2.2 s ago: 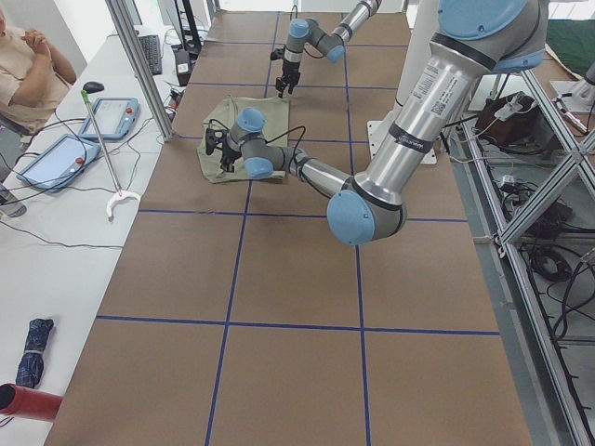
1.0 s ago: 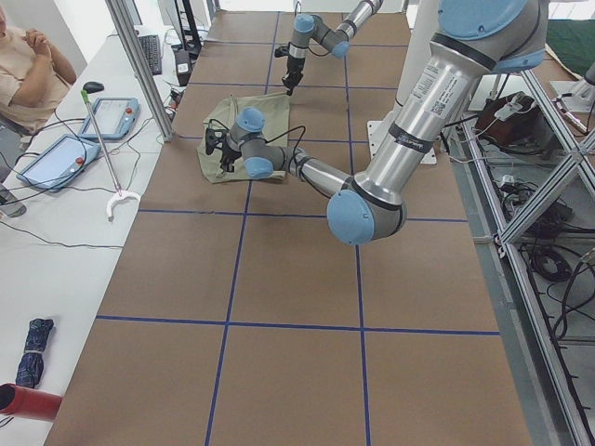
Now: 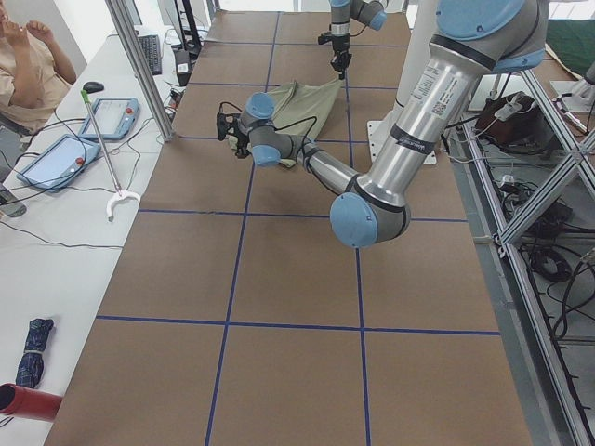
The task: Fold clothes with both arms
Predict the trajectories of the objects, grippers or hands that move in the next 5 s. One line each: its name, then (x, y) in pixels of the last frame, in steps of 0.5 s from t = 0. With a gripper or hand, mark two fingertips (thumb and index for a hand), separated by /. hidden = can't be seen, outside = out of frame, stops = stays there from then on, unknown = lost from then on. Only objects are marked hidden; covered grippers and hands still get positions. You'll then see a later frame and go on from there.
olive green shirt: (290, 121) (301, 119) (311, 117) (320, 116) (320, 116) (320, 116) (316, 118) (310, 121) (296, 128) (285, 133) (280, 134)
hand on the left: (13, 28)/(6, 21) (13, 29)/(7, 22) (12, 29)/(8, 23) (12, 29)/(9, 23) (11, 23)/(15, 17) (10, 17)/(20, 12) (7, 16)/(18, 11) (3, 17)/(12, 13) (3, 17)/(12, 12) (10, 20)/(17, 13) (24, 28)/(29, 19)
robot's left gripper: (245, 152)/(244, 131) (285, 139)/(282, 117) (304, 140)/(300, 118) (315, 155)/(308, 136) (315, 161)/(308, 144) (313, 163)/(308, 150) (307, 158)/(307, 158) (280, 163)/(280, 162) (236, 152)/(236, 151) (216, 151)/(216, 150) (209, 152)/(209, 151)
robot's right gripper: (352, 82)/(352, 82) (383, 85)/(384, 83) (375, 86)/(382, 79) (326, 76)/(339, 72) (315, 76)/(328, 73) (315, 77)/(328, 74) (314, 77)/(327, 74) (313, 77)/(326, 74) (311, 77)/(324, 74) (306, 75)/(319, 73) (304, 76)/(318, 74)

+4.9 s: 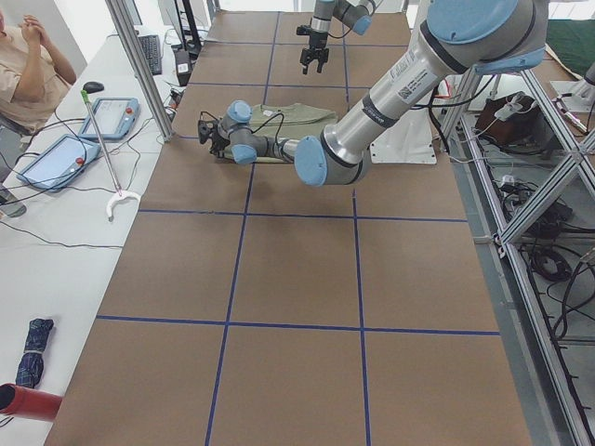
hand on the left: (23, 26)/(29, 18) (26, 33)/(29, 24) (30, 32)/(34, 25) (32, 28)/(40, 22) (27, 30)/(35, 23) (26, 32)/(33, 26) (27, 33)/(32, 27) (34, 32)/(41, 20) (35, 31)/(43, 22) stops
hand on the right: (29, 22)/(23, 19) (29, 26)/(23, 22) (33, 25)/(27, 21) (36, 24)/(31, 18) (34, 25)/(27, 20) (32, 26)/(24, 21) (32, 25)/(25, 21) (45, 21)/(45, 12) (49, 25)/(51, 16) (54, 29)/(57, 20) (55, 30)/(60, 22)
robot's left gripper: (212, 153)/(212, 152) (209, 153)/(209, 141) (236, 147)/(236, 131) (246, 146)/(246, 129) (247, 147)/(247, 130) stops
robot's right gripper: (305, 75)/(318, 74) (302, 82)/(315, 81) (308, 99)/(318, 94) (316, 111)/(321, 101) (324, 114)/(323, 100) (326, 117)/(323, 103) (326, 119)/(322, 104) (321, 115)/(317, 100) (322, 105)/(317, 90) (304, 113)/(300, 98) (292, 123)/(289, 108)

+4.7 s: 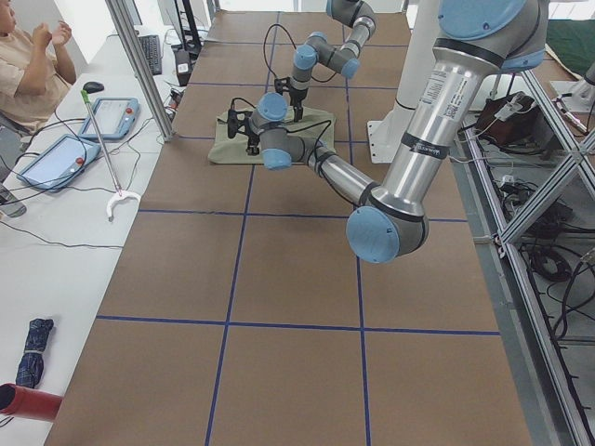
hand on the left: (37, 31)/(46, 25) (35, 28)/(43, 22) (33, 26)/(40, 19) (32, 24)/(39, 18) (32, 24)/(39, 18) (32, 24)/(38, 18) (33, 23)/(39, 17) (36, 22)/(42, 14) stops
hand on the right: (56, 31)/(60, 22) (55, 30)/(59, 22) (54, 30)/(57, 22) (53, 30)/(56, 22) (53, 30)/(56, 23) (53, 31)/(56, 23) (52, 29)/(53, 21) (49, 23)/(48, 14) (46, 18)/(42, 8) (44, 16)/(37, 5) (41, 19)/(34, 11)
robot's left gripper: (248, 150)/(248, 133) (248, 152)/(248, 135) (248, 152)/(249, 135) (248, 152)/(249, 135) (249, 152)/(249, 135) (250, 150)/(250, 133) (251, 149)/(251, 132) (251, 150)/(252, 133) (253, 144)/(253, 127) (254, 140)/(255, 122) (255, 136)/(256, 118)
robot's right gripper: (297, 120)/(293, 105) (289, 122)/(286, 107) (289, 121)/(285, 107) (292, 123)/(288, 108) (290, 111)/(286, 97) (288, 103)/(284, 88) (275, 110)/(273, 96) (266, 115)/(265, 101) (257, 117)/(257, 102) (246, 120)/(247, 105) (244, 118)/(244, 103)

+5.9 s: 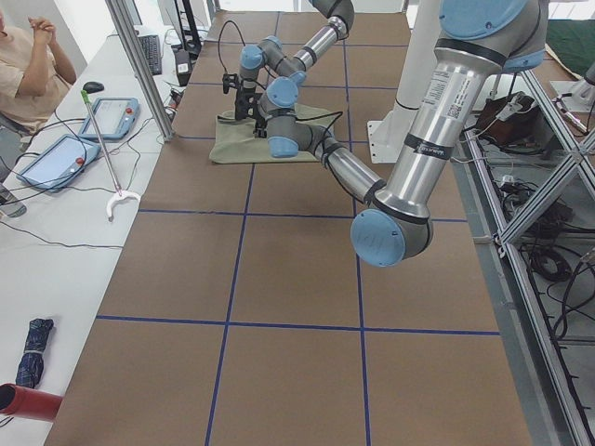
robot's right gripper: (244, 119)/(244, 104) (245, 119)/(245, 104) (243, 112)/(241, 97) (243, 107)/(243, 93) (261, 106)/(265, 95) (289, 105)/(296, 97) (313, 109)/(323, 101) (320, 113)/(330, 106) (322, 114)/(329, 109) stops

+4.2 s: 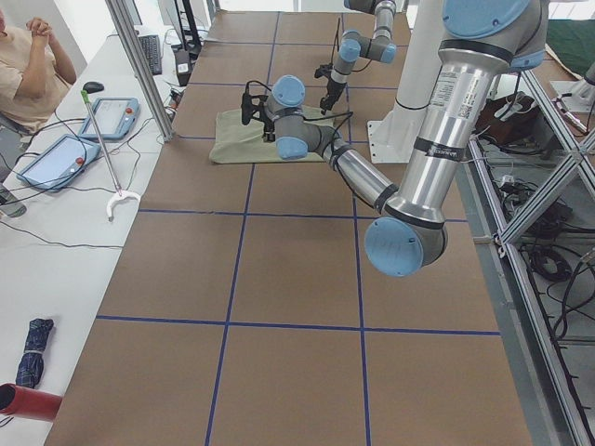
robot's left gripper: (264, 137)/(264, 119) (263, 136)/(264, 118) (263, 136)/(263, 118) (263, 136)/(263, 118) (273, 132)/(268, 114) (304, 144)/(295, 129) (338, 154)/(329, 142) (344, 159)/(336, 148) (343, 159)/(335, 149) (344, 160)/(337, 152) (342, 157)/(339, 154)
robot's right gripper: (323, 114)/(329, 109) (323, 114)/(329, 110) (325, 113)/(327, 112) (326, 112)/(327, 112) (328, 107)/(328, 107) (333, 104)/(334, 104) stops

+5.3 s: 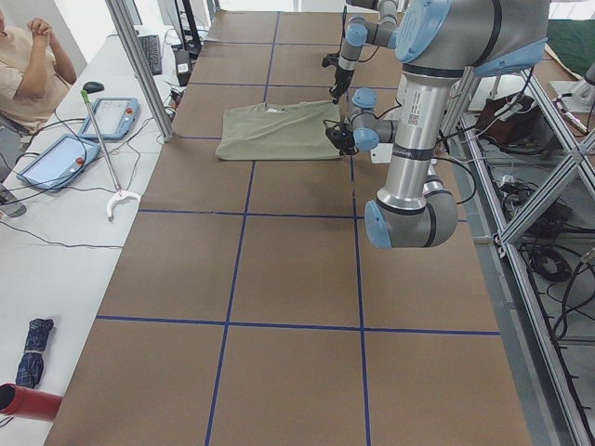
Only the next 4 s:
olive green shirt: (281, 132) (285, 131) (293, 130) (302, 128) (295, 129) (287, 130) (280, 131) stops
hand on the left: (34, 31)/(42, 23) (34, 31)/(42, 23) (34, 31)/(42, 23) (34, 31)/(42, 23) (23, 29)/(30, 22) (12, 20)/(16, 13) (2, 12)/(4, 5) stops
robot's left gripper: (341, 155)/(341, 154) (344, 146)/(344, 145) (358, 141)/(358, 140) (362, 131)/(361, 130) (336, 119)/(335, 119) (301, 119)/(300, 119) (276, 132)/(276, 131) (260, 139)/(260, 138) (254, 144)/(254, 143)
robot's right gripper: (335, 103)/(335, 103) (340, 105)/(341, 104) (351, 102)/(351, 102) (354, 93)/(354, 93) (337, 87)/(337, 87) (310, 87)/(311, 87) (286, 89)/(286, 89) (271, 95)/(271, 95) (266, 99)/(266, 99)

